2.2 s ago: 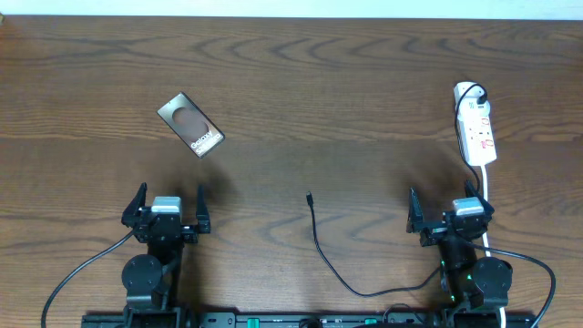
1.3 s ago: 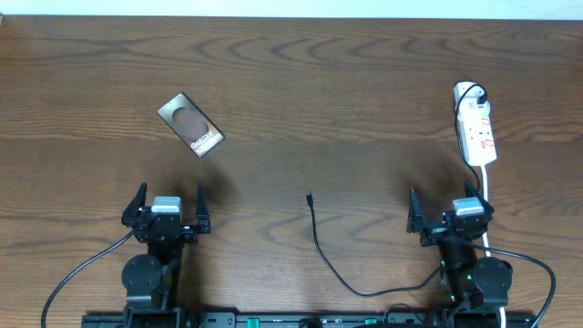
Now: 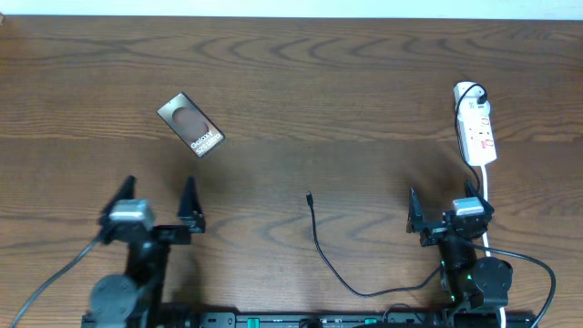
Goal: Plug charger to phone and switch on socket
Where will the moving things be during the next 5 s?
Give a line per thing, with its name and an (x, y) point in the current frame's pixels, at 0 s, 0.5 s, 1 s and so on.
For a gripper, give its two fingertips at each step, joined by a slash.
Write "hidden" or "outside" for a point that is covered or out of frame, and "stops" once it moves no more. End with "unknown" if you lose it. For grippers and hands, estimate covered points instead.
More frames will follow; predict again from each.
robot's left gripper: (138, 178)/(193, 179) (94, 111)/(163, 105) (149, 81)/(199, 72) (188, 90)/(190, 90) (185, 91)/(186, 90) (174, 98)/(203, 85) (169, 115)/(198, 100) (174, 132)/(202, 117) (172, 135)/(205, 118) (173, 142)/(206, 124) (181, 146)/(208, 132)

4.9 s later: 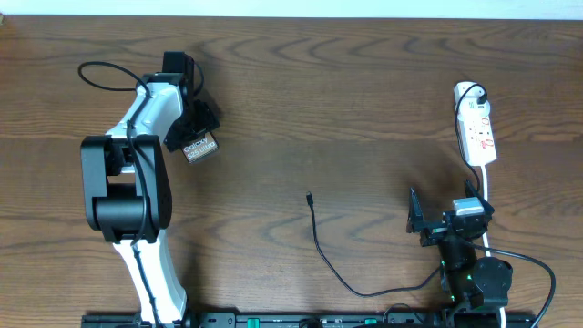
Galaxy smartphone: (191, 129) (211, 144) (256, 164) (253, 161) (253, 161) (255, 160) (256, 161) (260, 154) (265, 142) (270, 130) (271, 127)
robot's left gripper: (180, 145)/(207, 131) (197, 160)/(226, 150) (240, 174)/(272, 174) (232, 161)/(271, 160) (235, 161)/(273, 160) (239, 159)/(272, 157) (241, 158)/(270, 156) (241, 145)/(271, 142) (240, 137)/(266, 124) (261, 135)/(276, 114) (263, 135)/(277, 113)

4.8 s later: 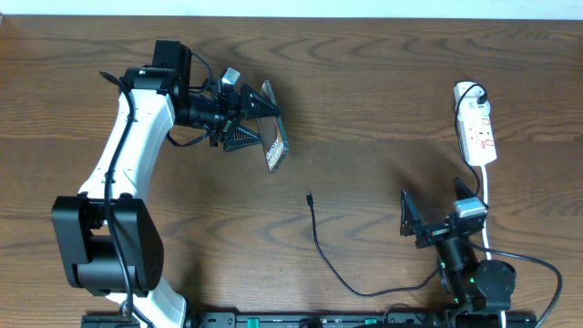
Galaxy smartphone: (271, 127) (271, 128) (278, 132) (288, 139) (293, 140) (306, 123) (313, 100) (305, 85) (296, 71) (294, 67) (301, 78)
robot's left gripper: (263, 135)/(278, 113) (261, 137)/(278, 116) (267, 140)/(286, 121) (283, 150)/(305, 134) (282, 146)/(304, 132) (280, 146)/(306, 130) (297, 99)/(303, 92) (301, 81)/(303, 77) (300, 57)/(301, 56) (301, 51)/(301, 50) (311, 62)/(311, 61)
robot's right gripper: (403, 192)/(450, 180) (405, 163)/(450, 152) (367, 129)/(392, 125) (290, 147)/(313, 143) (288, 155)/(296, 154) (298, 151)/(298, 151) (320, 115)/(320, 115) (315, 104)/(315, 104) (302, 90)/(302, 90) (299, 86)/(299, 86) (311, 75)/(323, 72)

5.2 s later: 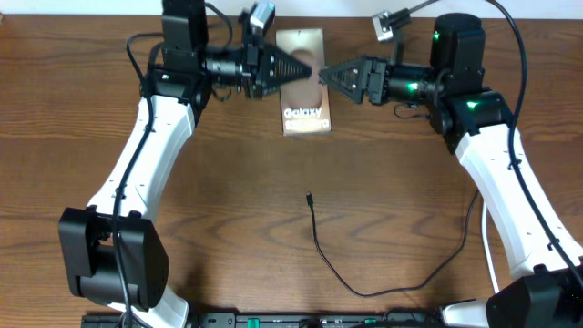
Galaxy smartphone: (303, 82) (297, 144) (317, 159) (325, 172) (322, 169) (314, 162) (291, 141) (276, 130) (259, 120) (253, 130) (237, 137)
black charger cable: (414, 217) (414, 217) (414, 217) (414, 217) (414, 217) (414, 217) (414, 217) (415, 217) (415, 217) (423, 214) (427, 211)
robot's left gripper: (309, 75)/(309, 74) (293, 142)/(294, 141) (323, 156)/(324, 154) (326, 167)/(327, 165) (318, 163)/(319, 161) (317, 161)/(317, 159) (288, 138)/(288, 136) (258, 121)/(258, 119) (248, 119)/(247, 117) (235, 127)/(236, 125) (211, 129)/(212, 127)
robot's right gripper: (324, 77)/(337, 76) (348, 120)/(370, 126) (376, 157)/(406, 163) (367, 175)/(400, 177) (362, 193)/(394, 193) (348, 201)/(380, 199) (326, 213)/(354, 208) (309, 210)/(325, 205) (310, 217)/(323, 209) (347, 202)/(359, 197) (361, 191)/(378, 191)

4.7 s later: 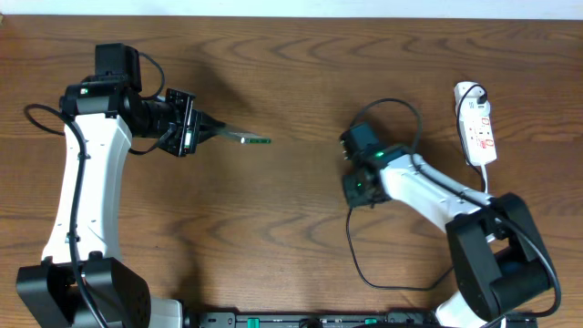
Galaxy smartphone: (240, 136) (234, 138) (235, 138) (237, 131) (245, 112) (262, 82) (276, 77) (290, 77) stops
black charger cable: (426, 211) (428, 210) (428, 210) (428, 208) (425, 203) (419, 194) (412, 190) (406, 188) stops
robot's left gripper: (221, 127)/(221, 125) (221, 129)/(222, 128) (231, 129)/(232, 128) (231, 129)/(232, 128) (249, 90)/(250, 89) (261, 63)/(262, 63) (290, 62)/(291, 61) (294, 65)/(295, 65) (292, 70)/(292, 69) stops
robot's right gripper: (352, 197)/(369, 194) (361, 187)/(377, 189) (366, 187)/(370, 188) (367, 184)/(367, 184) (357, 159)/(357, 159) (334, 159)/(334, 159) (317, 159)/(317, 159) (307, 158)/(307, 158) (307, 154)/(307, 154) (302, 158)/(302, 158) (301, 155)/(301, 155)

